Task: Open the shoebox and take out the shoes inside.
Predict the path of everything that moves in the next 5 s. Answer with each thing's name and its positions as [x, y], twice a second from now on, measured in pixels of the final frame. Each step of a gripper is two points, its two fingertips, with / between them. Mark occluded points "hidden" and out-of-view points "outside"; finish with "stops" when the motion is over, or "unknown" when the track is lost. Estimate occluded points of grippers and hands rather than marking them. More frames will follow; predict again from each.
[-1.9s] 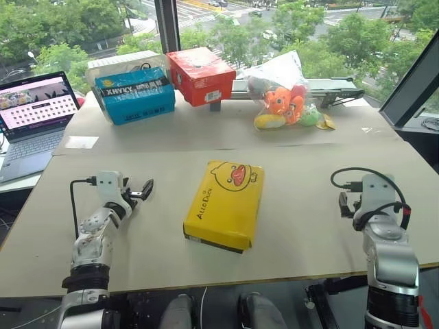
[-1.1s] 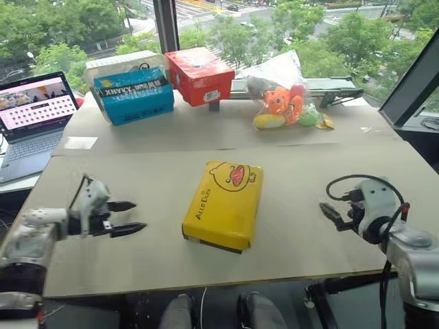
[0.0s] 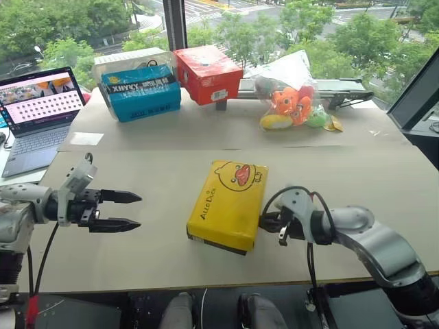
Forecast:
shoebox with yellow lid: [228, 207] [220, 197] [203, 187] [183, 187] [187, 195] stops
left gripper: [142, 199]/[141, 224] [139, 200]/[139, 227] [130, 194]/[131, 223] [114, 183]/[117, 215] [122, 182]/[123, 216] [138, 183]/[137, 214] [150, 184]/[148, 213] [153, 183]/[152, 212] [154, 182]/[154, 212] [155, 181]/[155, 211] [160, 180]/[160, 209]
right gripper: [252, 223]/[256, 217] [244, 199]/[246, 194] [188, 174]/[192, 167] [167, 178]/[171, 172] [175, 178]/[179, 171] [203, 186]/[211, 171] [224, 194]/[235, 171] [222, 197]/[231, 174] [228, 188]/[232, 180] stops

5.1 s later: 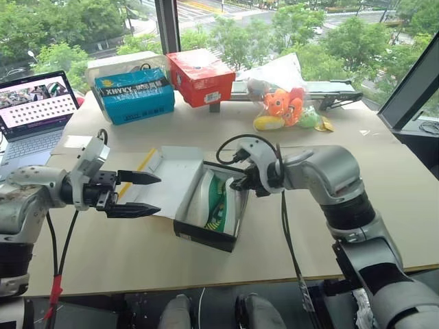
shoebox with yellow lid: [189, 196] [190, 196] [187, 195] [185, 194] [181, 192] [188, 191] stops
green shoe with white sole: [223, 206] [223, 206] [221, 201] [219, 195] [213, 191] [225, 198] stops
green shoe with white sole: [205, 197] [206, 197] [204, 194] [202, 192] [196, 190] [209, 192] stops
right gripper: [230, 186]/[234, 181] [230, 185]/[234, 180] [229, 176]/[233, 171] [228, 169]/[231, 164] [222, 163]/[224, 159] [228, 152]/[230, 149] [223, 168]/[226, 164] [220, 181]/[229, 172] [226, 180]/[231, 171] [225, 182]/[234, 171] [223, 184]/[232, 172]

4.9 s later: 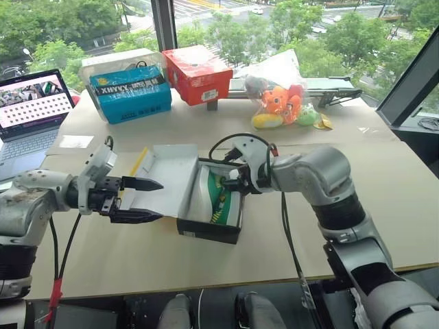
shoebox with yellow lid: [187, 191] [189, 193] [186, 208] [186, 214] [187, 211] [189, 207] [192, 206] stops
green shoe with white sole: [228, 199] [229, 199] [231, 197] [231, 192] [233, 190] [235, 187] [262, 173] [280, 177] [285, 183] [290, 190] [292, 191]
green shoe with white sole: [209, 193] [211, 194] [205, 202] [202, 206] [204, 204] [206, 202] [211, 202] stops
right gripper: [222, 184]/[233, 171] [227, 182]/[231, 175] [225, 174]/[229, 169] [224, 167]/[228, 162] [228, 165]/[231, 160] [232, 160]/[235, 157] [266, 151]/[269, 148] [285, 156]/[289, 153] [266, 148]/[279, 141] [247, 141]/[268, 129] [223, 187]/[243, 170]

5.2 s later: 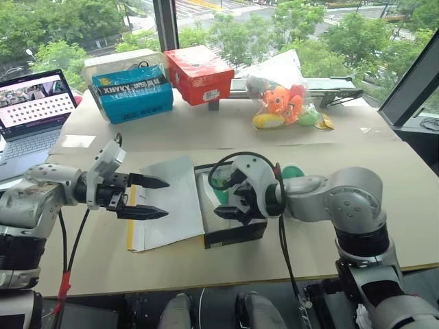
shoebox with yellow lid: [194, 205] [194, 205] [202, 197] [197, 183] [193, 189] [199, 185] [203, 186] stops
green shoe with white sole: [214, 202] [214, 202] [220, 195] [217, 182] [218, 178] [253, 150] [297, 139] [314, 159] [331, 180] [323, 182] [317, 183]
right gripper: [213, 211]/[232, 191] [211, 221]/[228, 202] [219, 208]/[227, 203] [215, 195]/[222, 193] [219, 187]/[224, 184] [252, 160]/[256, 158] [291, 152]/[296, 149] [298, 177]/[304, 172] [306, 202]/[313, 195] [307, 203]/[315, 196] [305, 209]/[317, 195]

